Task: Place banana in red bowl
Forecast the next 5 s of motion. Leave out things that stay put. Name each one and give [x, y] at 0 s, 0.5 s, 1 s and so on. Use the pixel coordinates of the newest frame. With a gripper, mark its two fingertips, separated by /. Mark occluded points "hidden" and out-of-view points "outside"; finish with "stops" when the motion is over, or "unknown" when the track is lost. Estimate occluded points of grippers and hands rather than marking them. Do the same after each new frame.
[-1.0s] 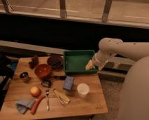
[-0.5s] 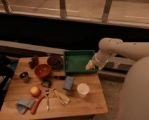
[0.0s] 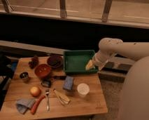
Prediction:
robot's right gripper: [87, 69]/[100, 69] [87, 69]/[100, 69] [87, 69]/[100, 69] [80, 72]/[92, 70] [68, 73]/[80, 68] [55, 78]/[66, 71] [53, 80]/[64, 72] [43, 87]/[54, 79] [43, 90]/[54, 82] [44, 90]/[54, 82] [52, 94]/[62, 87]

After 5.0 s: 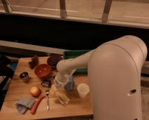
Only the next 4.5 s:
yellow banana peel: [62, 97] [62, 97] [61, 98] [60, 99] [60, 92] [57, 78] [51, 69] [49, 69] [45, 69] [44, 71]
blue and green sponge: [69, 83] hidden hidden hidden [64, 82] [63, 79] [63, 77] stops
small blue cup: [69, 88] [75, 83] stops
robot's right gripper: [52, 94]/[62, 87] [54, 97]/[64, 91] [55, 97]/[63, 92] [57, 96]/[58, 96] [58, 90]/[59, 89] [57, 75]/[58, 75] [49, 65]/[49, 65] [48, 66]/[50, 65] [41, 69]/[49, 65] [37, 69]/[47, 62]

